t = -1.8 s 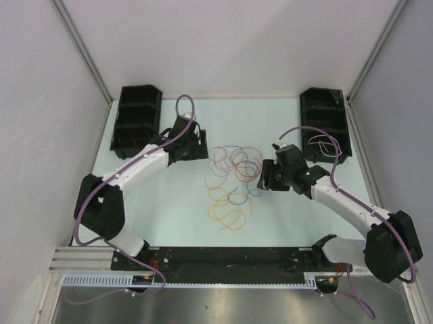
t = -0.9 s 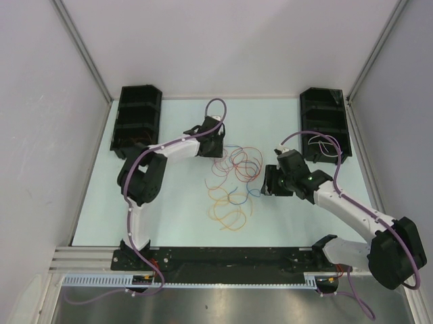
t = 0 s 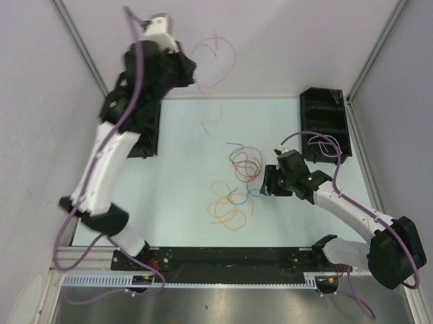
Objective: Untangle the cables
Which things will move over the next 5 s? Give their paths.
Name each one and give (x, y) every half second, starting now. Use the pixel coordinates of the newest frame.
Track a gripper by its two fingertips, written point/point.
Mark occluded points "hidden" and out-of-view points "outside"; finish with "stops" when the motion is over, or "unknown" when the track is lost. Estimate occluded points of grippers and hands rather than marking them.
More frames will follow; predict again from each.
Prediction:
pink cable: (212, 76) (208, 132) (203, 129) (196, 122) (179, 98) (157, 81) (142, 92) (135, 99) (129, 106) (131, 109) (140, 109)
robot's left gripper: (198, 65)/(198, 65) (202, 112)/(202, 112) (198, 110)/(198, 110) (181, 93)/(181, 93) (163, 65)/(163, 65) (132, 47)/(132, 47) (120, 55)/(120, 55) (104, 66)/(104, 66) (94, 68)/(94, 68) (98, 72)/(98, 72) (134, 104)/(134, 104)
robot's right gripper: (261, 191)/(273, 191) (262, 189)/(273, 189) (262, 190)/(273, 190) (258, 190)/(269, 190) (252, 205)/(262, 204) (253, 207)/(263, 207) (253, 208)/(263, 208) (253, 210)/(263, 210) (252, 214)/(263, 215) (249, 218)/(259, 219) (253, 216)/(263, 217)

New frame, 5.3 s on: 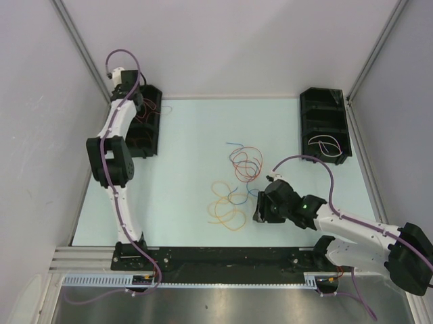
pink cable: (145, 109) (141, 109) (142, 109) (143, 110) (143, 111) (143, 111) (142, 111) (141, 112) (141, 113) (141, 117) (141, 120)
robot's left gripper: (128, 107)/(128, 107) (121, 111)/(122, 110) (120, 118)/(133, 108) (128, 104)/(144, 96) (137, 103)/(154, 99) (139, 107)/(154, 103) (143, 107)/(149, 105) (146, 112)/(146, 112) (142, 118)/(142, 118) (136, 122)/(136, 122) (131, 129)/(146, 123)

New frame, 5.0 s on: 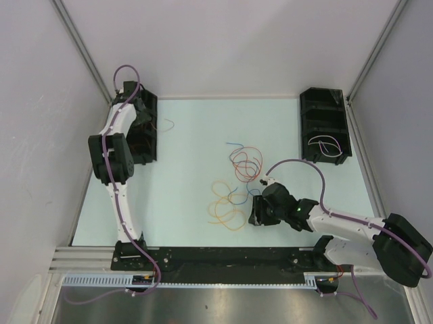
robot's left gripper: (132, 128)/(144, 123) (129, 117)/(150, 109) (157, 138)/(173, 130) (167, 142)/(177, 129) (168, 133)/(174, 122) (168, 129)/(171, 123) (166, 126)/(166, 126) (142, 97)/(142, 97) (138, 133)/(157, 119) (148, 175)/(171, 170) (148, 175)/(171, 172)
robot's right gripper: (249, 221)/(259, 220) (246, 221)/(256, 219) (243, 220)/(253, 219) (238, 217)/(247, 216) (233, 213)/(241, 212) (231, 210)/(239, 209) (231, 210)/(239, 209) (231, 210)/(238, 209) (236, 213)/(246, 211) (230, 206)/(241, 204) (229, 211)/(234, 210)

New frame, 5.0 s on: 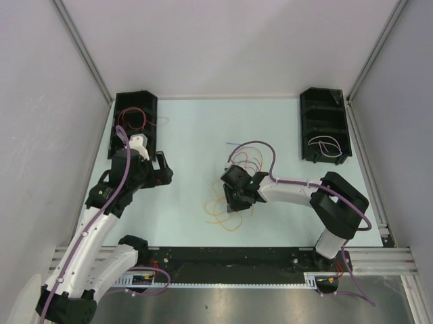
yellow-orange cable: (227, 207) (225, 210) (225, 210) (224, 190) (229, 117) (270, 98) (294, 109) (299, 120) (299, 122) (298, 126) (298, 126)
robot's right gripper: (229, 211)/(235, 210) (225, 216)/(230, 215) (227, 216)/(227, 216) (227, 172)/(227, 172) (262, 97)/(262, 97) (318, 47)/(318, 47) (354, 45)/(354, 45) (363, 88)/(363, 88) (343, 110)/(343, 110) (339, 126)/(339, 126) (341, 117)/(341, 117)

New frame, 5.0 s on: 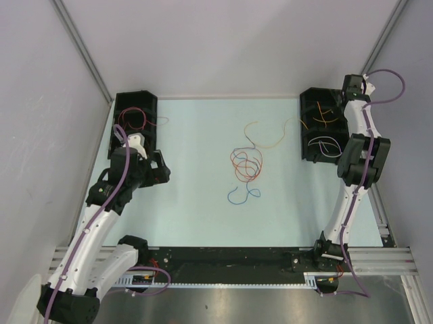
yellow-orange cable: (298, 126) (296, 126) (295, 127) (295, 127) (295, 127) (295, 127) (299, 124) (307, 119) (321, 117) (334, 116) (339, 115)
robot's right gripper: (341, 117)/(341, 117) (336, 122)/(339, 124) (328, 106)/(337, 111) (287, 114)/(296, 118) (284, 121)/(294, 126) (286, 129)/(287, 129) (288, 124)/(288, 124) (308, 93)/(308, 93) (334, 88)/(334, 88) (353, 75)/(353, 75) (357, 71)/(357, 71)

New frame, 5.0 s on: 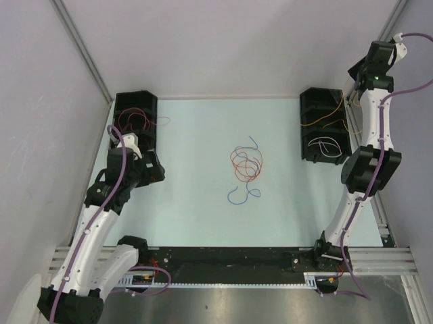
yellow-orange cable: (339, 115) (338, 115) (315, 119) (320, 121) (331, 119) (340, 118) (341, 118) (337, 118) (336, 114) (342, 118) (352, 126)
robot's right gripper: (357, 71)/(357, 71) (359, 73)/(359, 73) (327, 100)/(327, 100) (331, 108)/(331, 108) (348, 107)/(348, 107) (364, 74)/(364, 74) (366, 74)/(366, 74) (358, 70)/(358, 70) (354, 59)/(354, 59) (364, 76)/(364, 76) (389, 71)/(389, 71)

